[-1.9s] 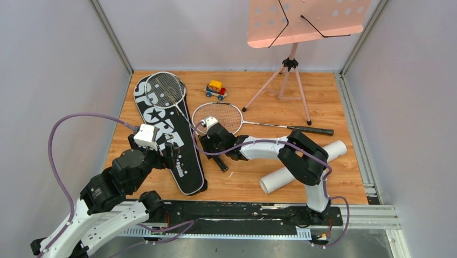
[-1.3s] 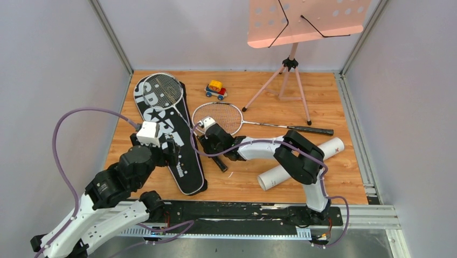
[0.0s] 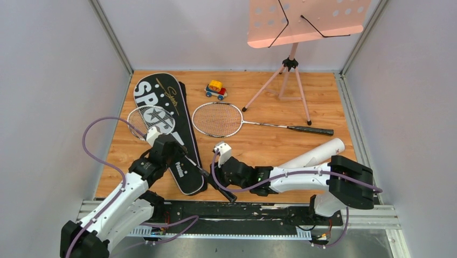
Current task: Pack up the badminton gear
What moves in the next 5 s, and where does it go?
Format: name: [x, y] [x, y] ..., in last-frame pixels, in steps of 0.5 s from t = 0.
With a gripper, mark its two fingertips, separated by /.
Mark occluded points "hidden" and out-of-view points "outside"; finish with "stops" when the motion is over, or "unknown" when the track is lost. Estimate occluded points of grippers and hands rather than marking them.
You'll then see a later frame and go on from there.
white badminton racket: [181, 152] [180, 148] [179, 143] [183, 143] [187, 138] [192, 134] [201, 133] [220, 126] [231, 124] [234, 126] [231, 133]
robot's left gripper: [176, 154]/[184, 147] [177, 155]/[184, 150] [181, 151]/[181, 151] [185, 149]/[185, 149] [193, 144]/[193, 144] [193, 144]/[193, 144] [186, 150]/[193, 146] [182, 149]/[193, 144] [185, 145]/[196, 142] [189, 144]/[195, 143] [191, 141]/[191, 141]
robot's right gripper: [207, 180]/[211, 177] [206, 184]/[210, 181] [204, 186]/[210, 181] [200, 182]/[207, 176] [194, 176]/[199, 171] [192, 170]/[192, 169] [205, 166]/[205, 166] [221, 160]/[221, 160] [230, 160]/[231, 160] [233, 161]/[234, 161] [232, 163]/[233, 163]

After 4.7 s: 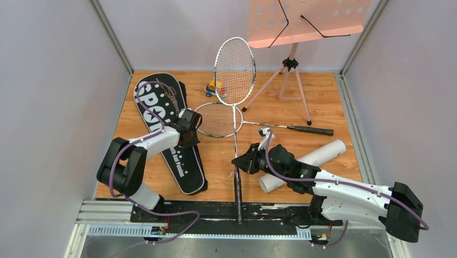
white badminton racket: [235, 126] [228, 139] [221, 151] [215, 161] [208, 163] [202, 152] [199, 148] [198, 145] hidden hidden hidden
black racket bag: [170, 130] [171, 132] [172, 135] [173, 137] [176, 138] [178, 137] [180, 140] [185, 141] [186, 141] [191, 139] [189, 138]
robot's left gripper: [192, 143]/[192, 143] [189, 140]/[189, 140] [185, 147]/[185, 147] [187, 146]/[187, 146] [191, 148]/[191, 148] [194, 151]/[194, 151] [196, 155]/[196, 155] [198, 157]/[198, 157] [198, 157]/[198, 157] [198, 154]/[198, 154] [197, 152]/[197, 152]
robot's right gripper: [233, 161]/[234, 161] [229, 170]/[230, 169] [225, 178]/[226, 178] [220, 185]/[221, 185] [214, 185]/[215, 185] [207, 171]/[208, 171] [205, 170]/[206, 170] [199, 157]/[200, 157] [195, 152]/[196, 152] [192, 150]/[193, 151] [190, 150]/[191, 150]

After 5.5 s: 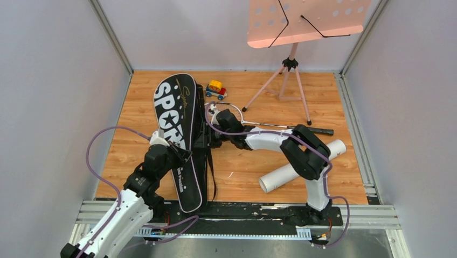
white badminton racket: [258, 123] [258, 123] [258, 123] [258, 123] [258, 123] [258, 123] [258, 122] [256, 118] [245, 120] [226, 125] [214, 136]
black racket bag: [183, 138] [174, 138] stops
robot's left gripper: [190, 152]/[190, 152] [181, 149]/[186, 146] [171, 142]/[188, 137] [177, 145]/[194, 146] [174, 145]/[191, 148] [173, 144]/[190, 148] [172, 144]/[189, 148] [169, 144]/[187, 147] [169, 144]/[186, 145] [181, 143]/[194, 140] [191, 132]/[203, 129]
robot's right gripper: [194, 146]/[201, 146] [218, 143]/[224, 138] [245, 137]/[249, 131] [261, 126]/[264, 121] [262, 126]/[264, 121] [262, 127]/[264, 122] [262, 125]/[263, 123] [260, 119]/[260, 118] [250, 122]/[251, 120] [229, 128]/[230, 127] [215, 135]/[216, 134]

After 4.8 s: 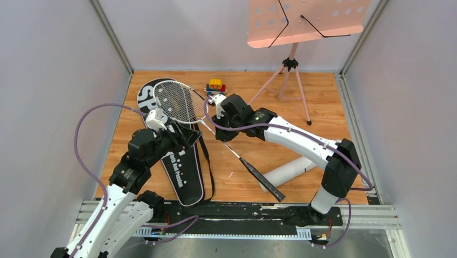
white badminton racket: [216, 136] [209, 137] [208, 139] [209, 141] [206, 144] [205, 144] [204, 142] [209, 131] [227, 129] [231, 128] [231, 128]
robot's left gripper: [189, 135]/[201, 132] [195, 132]/[206, 128] [203, 130]/[205, 130] [206, 131]/[206, 131] [204, 134]/[204, 134] [202, 134]/[202, 134] [202, 134]/[202, 134] [191, 142]/[200, 139] [187, 147]/[197, 143] [188, 146]/[195, 144] [191, 144]/[191, 144]
robot's right gripper: [218, 136]/[219, 135] [210, 138]/[212, 138] [209, 142]/[210, 141] [210, 145]/[211, 145] [213, 158]/[219, 154] [206, 167]/[209, 164] [207, 168]/[207, 168] [211, 156]/[212, 156] [229, 151]/[230, 151] stops

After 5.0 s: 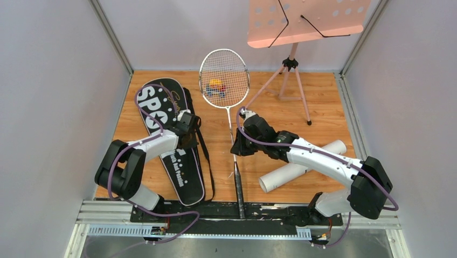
white badminton racket: [231, 128] [228, 143] [224, 151] [220, 157] [215, 156] [207, 147] [201, 144] hidden hidden hidden hidden
black racket bag: [174, 138] [176, 137] [177, 139] [180, 141] [187, 144] [192, 146] stops
robot's left gripper: [191, 144]/[191, 144] [191, 139]/[191, 139] [191, 143]/[191, 143] [193, 142]/[193, 142] [201, 146]/[201, 146] [204, 150]/[204, 150] stops
robot's right gripper: [232, 151]/[233, 151] [230, 161]/[231, 161] [224, 166]/[225, 166] [223, 173]/[224, 173] [220, 172]/[221, 172] [210, 155]/[211, 154] [205, 146]/[206, 146] [204, 147]/[205, 147] [203, 145]/[209, 146] [213, 158]/[228, 156] [207, 186]/[221, 181]

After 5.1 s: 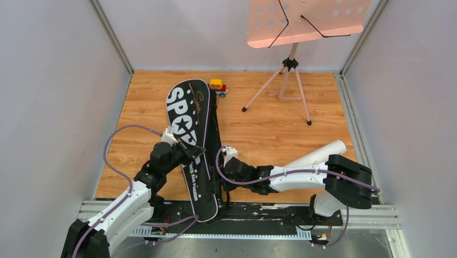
black racket bag: [196, 145] [195, 145] [193, 146] [193, 146] [193, 146] [192, 147] [193, 149] [189, 138] [169, 105] [178, 120] [194, 137]
robot's left gripper: [204, 148]/[204, 148] [203, 149]/[203, 149] [196, 153]/[203, 148] [188, 157]/[198, 151] [184, 155]/[198, 149] [179, 153]/[195, 147] [165, 132]/[183, 123] [138, 108]/[153, 91] [119, 119]/[130, 99] [120, 136]/[129, 116] [114, 131]/[122, 110]
robot's right gripper: [208, 187]/[221, 183] [210, 185]/[212, 185] [212, 185]/[219, 183] [213, 155]/[227, 154] [207, 145]/[219, 145] [206, 147]/[209, 146] [207, 146]/[207, 146] [203, 145]/[203, 145] [199, 115]/[199, 114] [203, 128]/[203, 127] [199, 139]/[199, 138]

